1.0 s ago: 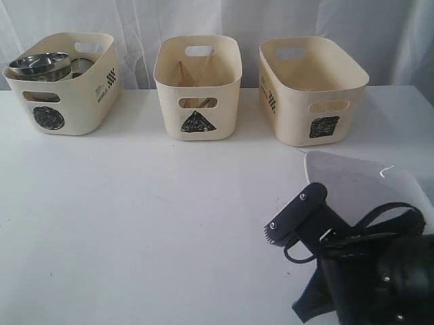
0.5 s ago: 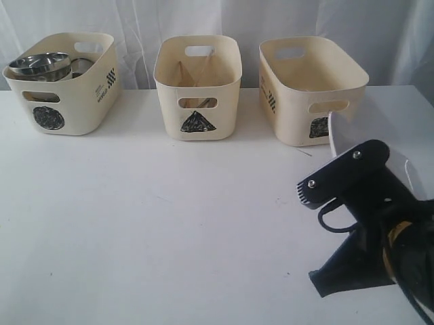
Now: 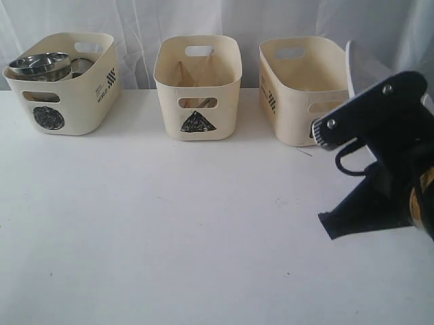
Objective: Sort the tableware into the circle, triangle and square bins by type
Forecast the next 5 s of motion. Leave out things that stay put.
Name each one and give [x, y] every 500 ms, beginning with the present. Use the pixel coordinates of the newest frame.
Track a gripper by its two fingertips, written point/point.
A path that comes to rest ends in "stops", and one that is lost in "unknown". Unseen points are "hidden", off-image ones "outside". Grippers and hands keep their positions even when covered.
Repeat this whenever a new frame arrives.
white square plate: [397, 108] hidden hidden [304, 35] [298, 67] [295, 80] stops
robot's right gripper: [378, 172]/[382, 170] [354, 42]/[358, 40] [295, 6]/[297, 4] [259, 40]/[261, 39] [258, 47]/[267, 41] [284, 17]/[293, 12] [361, 90]/[362, 90] outside outside outside outside

